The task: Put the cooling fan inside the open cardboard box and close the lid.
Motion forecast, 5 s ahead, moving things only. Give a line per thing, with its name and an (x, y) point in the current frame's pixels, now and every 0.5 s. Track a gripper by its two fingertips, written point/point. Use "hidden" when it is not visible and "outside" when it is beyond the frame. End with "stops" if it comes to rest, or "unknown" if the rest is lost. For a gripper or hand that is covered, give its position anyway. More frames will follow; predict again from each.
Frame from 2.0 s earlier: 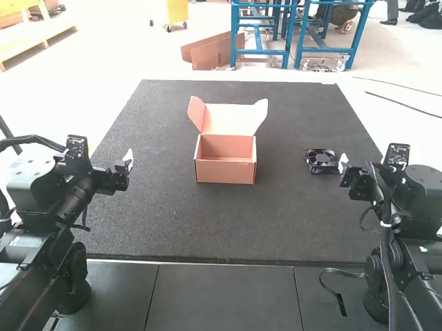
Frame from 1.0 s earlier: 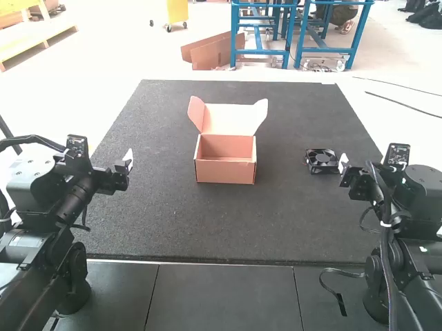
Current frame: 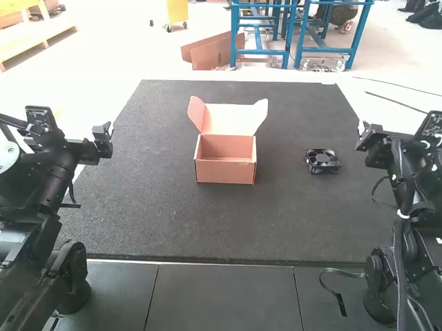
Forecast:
robot's left gripper: (61, 112)/(106, 115) (57, 77)/(103, 80) (81, 80)/(121, 82) (123, 102)/(157, 108) (142, 108)/(175, 115) stops
robot's right gripper: (367, 117)/(410, 122) (370, 86)/(412, 94) (363, 73)/(403, 81) (349, 109)/(386, 113) (356, 132)/(391, 133) (345, 145)/(376, 146) (339, 150)/(367, 152) (337, 150)/(364, 152) (336, 152)/(362, 154) (332, 157)/(358, 159) (333, 161)/(359, 163)

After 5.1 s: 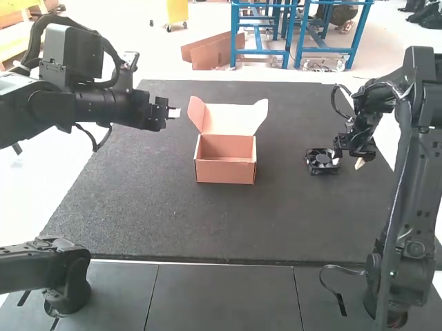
black cooling fan: (323, 161) (323, 161) (327, 149) (321, 127) (274, 110) (239, 112) (230, 123) (223, 134) (222, 147) (223, 154) (222, 155)
robot's left gripper: (143, 106)/(175, 113) (143, 107)/(175, 113) (143, 106)/(176, 112) (144, 108)/(177, 114) (145, 112)/(177, 119) (142, 119)/(174, 126) (139, 124)/(171, 132) (137, 126)/(170, 134) (136, 128)/(168, 136) stops
robot's right gripper: (336, 164)/(356, 166) (338, 163)/(338, 163) (341, 151)/(341, 151) (343, 125)/(343, 125) (297, 109)/(297, 109) (257, 113)/(257, 113) (247, 124)/(247, 125) (239, 134)/(239, 134) (239, 146)/(239, 146) (238, 153)/(238, 153) (237, 150)/(237, 150)

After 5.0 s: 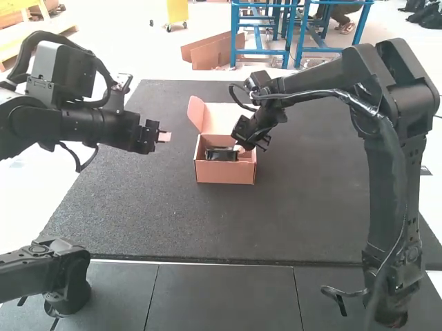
robot's left gripper: (134, 129)/(167, 136) (134, 129)/(167, 136) (136, 119)/(169, 126) (136, 123)/(168, 124) (139, 120)/(171, 120) (141, 110)/(172, 110) (146, 105)/(176, 105) (145, 109)/(174, 110) (151, 104)/(178, 105) (163, 104)/(190, 106) (168, 105)/(194, 107)
robot's right gripper: (237, 150)/(237, 150) (237, 152)/(238, 152) (217, 118)/(239, 132) (246, 110)/(272, 111) (264, 119)/(291, 113) (268, 99)/(296, 95) (264, 89)/(291, 87) (265, 95)/(292, 95) (267, 95)/(293, 96) (267, 101)/(292, 103) (265, 96)/(289, 99)

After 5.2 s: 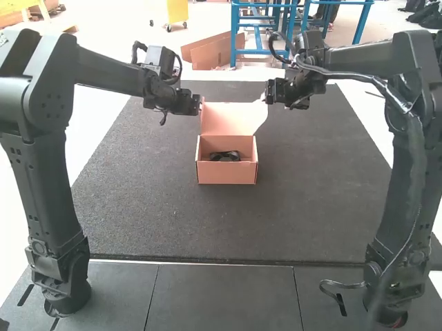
robot's left gripper: (170, 106)/(197, 109) (172, 106)/(198, 109) (172, 107)/(198, 109) (172, 107)/(198, 109) (171, 107)/(198, 109) (171, 107)/(198, 110) (170, 110)/(197, 112) (172, 111)/(199, 114) (169, 104)/(197, 107) (168, 115)/(196, 118) (166, 116)/(195, 119)
robot's right gripper: (263, 102)/(285, 104) (265, 99)/(278, 100) (262, 102)/(276, 104) (267, 103)/(268, 103) (258, 101)/(258, 101) (255, 102)/(255, 102) (255, 107)/(255, 107) (255, 111)/(255, 111) (253, 117)/(253, 117) (253, 123)/(253, 123) (254, 129)/(254, 129)

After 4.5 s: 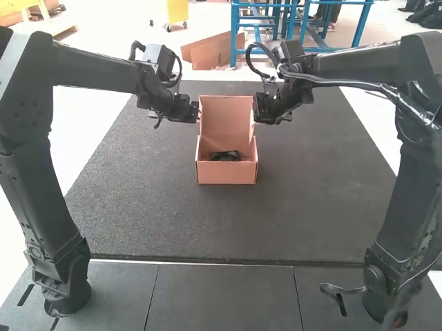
cardboard box with hinged lid: (227, 141) (227, 142) (227, 144) (227, 146) (227, 148) (227, 150) (227, 151) (227, 151) (227, 151) (227, 158) (227, 161)
robot's left gripper: (168, 115)/(196, 118) (166, 116)/(195, 119) (170, 123)/(198, 126) (167, 128)/(196, 132) (165, 135)/(194, 139) (153, 128)/(182, 132) (146, 95)/(177, 98) (184, 89)/(214, 94) (195, 102)/(223, 109) (200, 116)/(227, 125) (203, 132)/(229, 143)
robot's right gripper: (253, 123)/(253, 123) (254, 129)/(254, 129) (256, 135)/(256, 135) (258, 148)/(258, 148) (254, 153)/(262, 152) (246, 126)/(272, 124) (268, 120)/(297, 117) (278, 126)/(306, 123) stops

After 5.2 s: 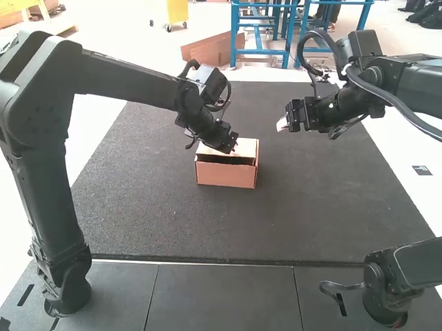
robot's left gripper: (204, 137)/(231, 149) (204, 149)/(230, 161) (202, 130)/(230, 141) (178, 86)/(209, 93) (155, 88)/(189, 93) (128, 95)/(164, 99) (108, 111)/(146, 115) (97, 121)/(138, 130) (104, 130)/(143, 143) (98, 145)/(136, 156) (89, 147)/(128, 155)
robot's right gripper: (281, 128)/(309, 126) (282, 128)/(311, 126) (284, 129)/(313, 128) (292, 112)/(321, 112) (304, 105)/(337, 104) (314, 112)/(348, 111) (327, 121)/(365, 120) (337, 112)/(377, 111) (333, 133)/(371, 131) (332, 145)/(369, 143) (337, 155)/(375, 155)

